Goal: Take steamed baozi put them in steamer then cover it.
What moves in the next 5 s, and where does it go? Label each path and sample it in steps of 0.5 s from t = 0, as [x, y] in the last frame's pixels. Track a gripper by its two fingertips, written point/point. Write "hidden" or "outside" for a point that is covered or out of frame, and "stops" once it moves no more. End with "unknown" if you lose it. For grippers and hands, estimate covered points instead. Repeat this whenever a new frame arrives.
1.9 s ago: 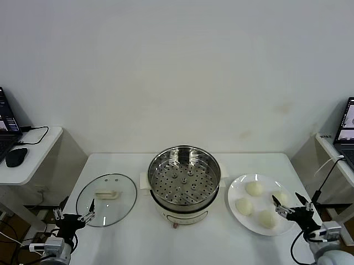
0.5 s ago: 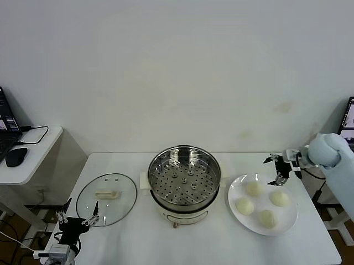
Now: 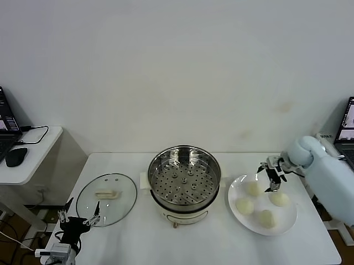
white baozi: [254, 188] [254, 188] [255, 186] [255, 184] [252, 177] [236, 146] [209, 138] [188, 141] [182, 149] [180, 157] [180, 161]
robot's left gripper: [74, 198]/[99, 202] [75, 200]/[100, 204] [76, 201]/[101, 205] [77, 202]/[102, 206] [78, 202]/[103, 206] [79, 200]/[104, 205] [76, 201]/[101, 205] [75, 205]/[101, 208] [76, 205]/[102, 209] [78, 207]/[103, 211] [79, 207]/[104, 210]
robot's right gripper: [259, 176]/[265, 194] [256, 181]/[261, 199] [255, 181]/[259, 199] [256, 185]/[258, 196] [258, 169]/[260, 181] [234, 137]/[237, 148] [198, 132]/[205, 142] [182, 141]/[194, 147] [177, 149]/[189, 152] [175, 157]/[187, 160] [174, 159]/[188, 163]

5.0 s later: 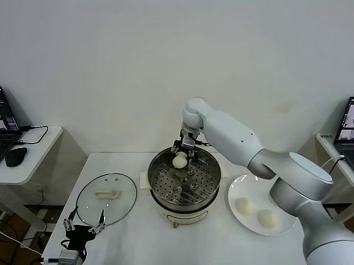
white baozi: [244, 206] [244, 206] [244, 206] [244, 206] [244, 206] [244, 206] [244, 206] [244, 206] [245, 206] [245, 205] [234, 187]
robot's left gripper: [79, 207]/[104, 210] [79, 208]/[104, 211] [83, 206]/[107, 210] [84, 205]/[109, 210] [84, 208]/[109, 212] [83, 209]/[107, 214] [84, 210]/[108, 215] [84, 211]/[108, 216] [84, 212]/[108, 216] [85, 211]/[109, 216] [88, 207]/[112, 212]
robot's right gripper: [174, 159]/[188, 163] [173, 150]/[191, 158] [189, 129]/[204, 145] [235, 134]/[241, 154] [253, 165]/[257, 185] [251, 186]/[256, 206] [247, 193]/[253, 213] [245, 196]/[250, 216] [244, 198]/[249, 218] [246, 200]/[249, 214] [251, 185]/[255, 199]

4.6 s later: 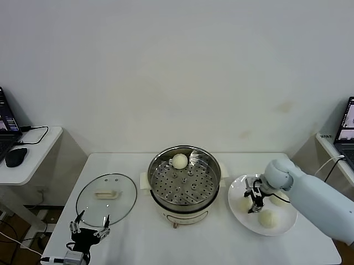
white baozi: [246, 204] [231, 182] [217, 161] [186, 154] [169, 166] [164, 175] stops
robot's left gripper: [85, 211]/[109, 216] [88, 206]/[112, 211] [83, 200]/[108, 205] [79, 197]/[105, 201] [79, 195]/[106, 199] [82, 195]/[108, 199] [83, 195]/[109, 199] [85, 196]/[111, 200] [90, 198]/[115, 203] [93, 202]/[117, 207] [94, 204]/[118, 209]
robot's right gripper: [247, 199]/[250, 213] [250, 178]/[253, 193] [225, 151]/[228, 166] [183, 150]/[187, 164] [169, 164]/[173, 177] [165, 173]/[169, 186] [164, 170]/[169, 188] [182, 155]/[188, 174] [234, 157]/[241, 178] [260, 183]/[269, 204] [269, 201]/[279, 222]

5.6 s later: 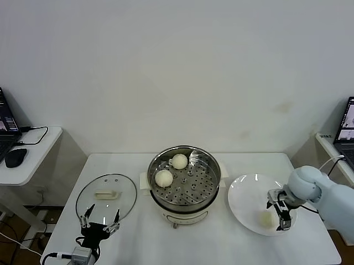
white baozi: [268, 219] [268, 219] [268, 218] [264, 205] [257, 182] [211, 149] [185, 158] [180, 171] [181, 187] [182, 195] [181, 195]
robot's left gripper: [95, 205]/[119, 210] [95, 206]/[119, 211] [95, 206]/[119, 211] [96, 205]/[120, 210] [95, 204]/[119, 208] [85, 204]/[110, 207] [82, 203]/[108, 206] [79, 204]/[105, 206] [80, 202]/[106, 205] [81, 203]/[107, 205] [84, 202]/[109, 205]
robot's right gripper: [269, 211]/[278, 232] [268, 211]/[276, 232] [267, 211]/[274, 231] [267, 209]/[272, 223] [255, 175]/[259, 189] [208, 144]/[215, 157] [180, 157]/[193, 166] [173, 170]/[189, 174] [174, 188]/[190, 188] [175, 196]/[191, 196] [169, 191]/[191, 194]

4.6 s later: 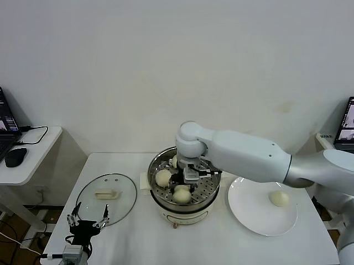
white baozi: [279, 198] [279, 198] [279, 198] [279, 198] [279, 198] [279, 198] [279, 198] [279, 198] [280, 198] [270, 187] [253, 168]
robot's left gripper: [82, 203]/[107, 205] [84, 202]/[110, 205] [91, 199]/[116, 202] [94, 199]/[118, 203] [93, 203]/[118, 207] [93, 205]/[117, 209] [94, 206]/[118, 210] [96, 206]/[120, 211] [97, 207]/[121, 211] [97, 206]/[121, 211] [95, 202]/[119, 206]
robot's right gripper: [173, 196]/[192, 196] [169, 186]/[192, 190] [200, 150]/[216, 168] [255, 152]/[262, 173] [277, 172]/[284, 192] [279, 185]/[287, 204] [277, 188]/[284, 207] [276, 190]/[283, 209] [278, 193]/[284, 209] [281, 191]/[285, 205] [268, 170]/[271, 184]

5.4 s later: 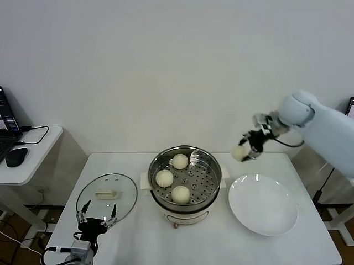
white baozi: [240, 153] [212, 153] [205, 160] [203, 169] [201, 176] stops
robot's left gripper: [92, 201]/[116, 205] [91, 198]/[116, 202] [89, 198]/[114, 202] [92, 198]/[116, 203] [92, 199]/[116, 203] [93, 197]/[117, 202] [96, 198]/[120, 202] [96, 195]/[121, 199] [94, 187]/[118, 193] [100, 176]/[115, 189] [104, 182]/[111, 197]
robot's right gripper: [241, 149]/[244, 163] [213, 146]/[216, 160] [203, 162]/[207, 175] [202, 169]/[205, 182] [202, 169]/[205, 186] [206, 156]/[209, 175] [218, 125]/[213, 146] [246, 116]/[229, 131] [279, 154]/[257, 156] [295, 175]/[273, 172] [301, 182]/[279, 177]

